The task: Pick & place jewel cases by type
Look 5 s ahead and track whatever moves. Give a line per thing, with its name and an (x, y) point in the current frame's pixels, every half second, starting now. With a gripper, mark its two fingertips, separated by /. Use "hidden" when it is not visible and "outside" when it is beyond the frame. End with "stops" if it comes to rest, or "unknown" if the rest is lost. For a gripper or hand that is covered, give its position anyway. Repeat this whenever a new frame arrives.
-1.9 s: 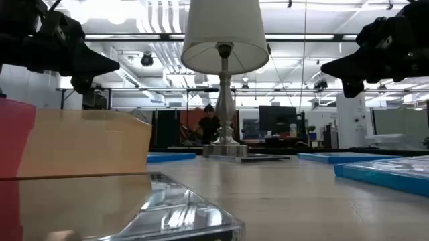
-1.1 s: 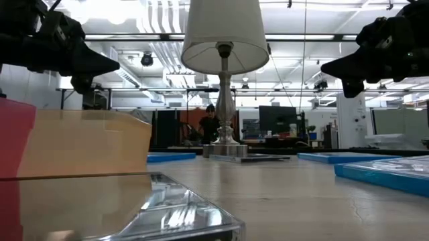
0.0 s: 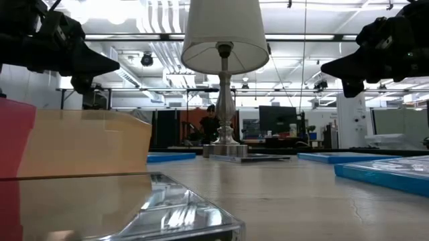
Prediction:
robot's left gripper: (121, 79)/(121, 79) (121, 79)/(121, 79) (121, 79)/(121, 79) (123, 73)/(123, 73) (125, 49)/(125, 49) (130, 48)/(130, 48) (133, 67)/(133, 67) (130, 71)/(130, 71) (130, 87)/(130, 87) (126, 101)/(126, 101) (120, 113)/(120, 113)
robot's right gripper: (321, 68)/(321, 68) (321, 68)/(321, 68) (321, 68)/(321, 68) (321, 64)/(321, 64) (315, 36)/(315, 36) (296, 28)/(296, 28) (273, 38)/(273, 38) (262, 48)/(262, 48) (250, 39)/(250, 39) (227, 50)/(227, 50) (216, 75)/(216, 75)

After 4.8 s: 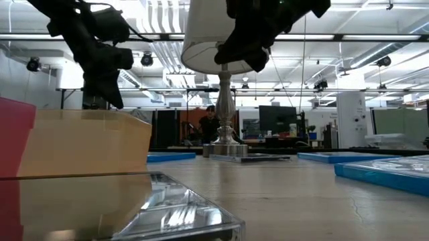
robot's left gripper: (120, 109)/(120, 109) (118, 123)/(118, 123) (117, 125)/(117, 125) (114, 134)/(114, 134) (116, 132)/(116, 132) (116, 131)/(116, 131) (115, 144)/(115, 144) (115, 147)/(115, 147) (128, 134)/(128, 134) (130, 136)/(140, 128) (122, 155)/(137, 146)
robot's right gripper: (217, 62)/(217, 62) (214, 80)/(214, 80) (214, 84)/(214, 84) (208, 100)/(208, 100) (207, 107)/(207, 107) (208, 117)/(208, 117) (195, 122)/(195, 122) (193, 127)/(193, 127) stops

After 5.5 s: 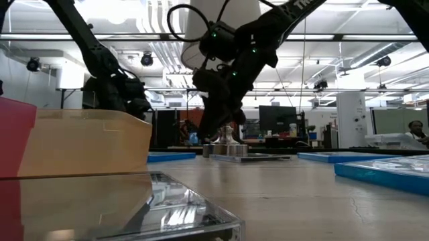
blue translucent disc case: (161, 157) (161, 157) (161, 157) (161, 157) (161, 157) (160, 155) (158, 150) (157, 145) (155, 135) (149, 116) (138, 107)
robot's left gripper: (125, 157)/(139, 147) (125, 157)/(139, 146) (126, 157)/(140, 145) (125, 158)/(139, 146) (124, 160)/(138, 149) (129, 159)/(145, 146) (131, 157)/(146, 143) (139, 148)/(143, 143) (149, 130)/(150, 129) (139, 111)/(139, 111) (133, 103)/(133, 103)
robot's right gripper: (200, 136)/(200, 136) (196, 144)/(196, 144) (185, 156)/(185, 156) (175, 159)/(175, 159) (176, 158)/(176, 158) (176, 158)/(176, 158) (176, 158)/(176, 158) (176, 158)/(176, 158) (176, 143)/(176, 143) (185, 115)/(185, 115) (192, 112)/(192, 112)

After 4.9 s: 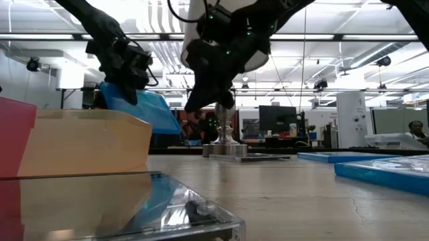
blue translucent disc case: (141, 109) (130, 102) (111, 74) (78, 68) (61, 88) (56, 105) (62, 110) (64, 114) (61, 128) (59, 137) (57, 145)
robot's left gripper: (134, 104)/(134, 104) (127, 100)/(127, 100) (106, 63)/(106, 63) (75, 57)/(75, 57) (57, 79)/(57, 79) (39, 95)/(39, 95) (52, 99)/(52, 99) (47, 102)/(47, 102) (43, 115)/(42, 114) (48, 132)/(42, 121) (59, 133)/(52, 123)
robot's right gripper: (188, 109)/(188, 109) (222, 74)/(222, 75) (243, 22)/(243, 23) stops

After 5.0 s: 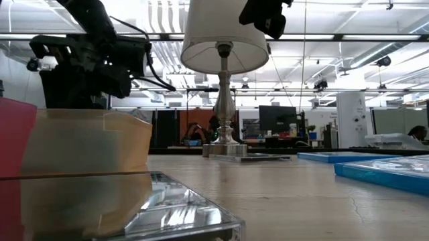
blue translucent disc case: (57, 146) (57, 154) (57, 167) stops
robot's left gripper: (59, 133)/(52, 123) (62, 130)/(54, 121) (86, 113)/(79, 105) (153, 52)/(150, 41) (197, 29)/(197, 29) (237, 42)/(237, 42) (279, 51)/(279, 51) (330, 51)/(330, 51) (320, 93)/(320, 93) (311, 100)/(311, 100) (304, 129)/(304, 129)
robot's right gripper: (242, 21)/(242, 21) (242, 21)/(242, 21) (243, 22)/(243, 22) (260, 38)/(260, 38) (285, 32)/(285, 32) (313, 37)/(313, 37) (324, 51)/(324, 51) (338, 54)/(338, 54) (344, 63)/(344, 63) (344, 63)/(344, 63) (366, 74)/(366, 74)

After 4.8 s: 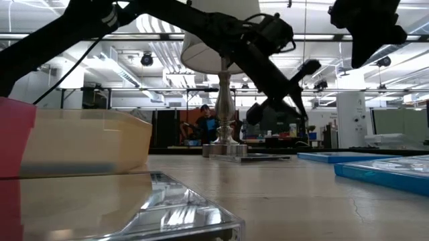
robot's left gripper: (307, 118)/(307, 118) (303, 131)/(303, 131) (299, 135)/(299, 135) (298, 134)/(298, 134) (300, 131)/(300, 131) (301, 131)/(301, 131) (297, 139)/(297, 139) (298, 146)/(302, 143) (299, 150)/(311, 140) (302, 152)/(314, 140) (295, 161)/(309, 150)
robot's right gripper: (355, 68)/(355, 68) (388, 92)/(388, 92) (405, 103)/(405, 103) (394, 101)/(394, 101) (378, 107)/(378, 107) (375, 122)/(375, 122) (379, 141)/(379, 141) (373, 137)/(373, 137) stops

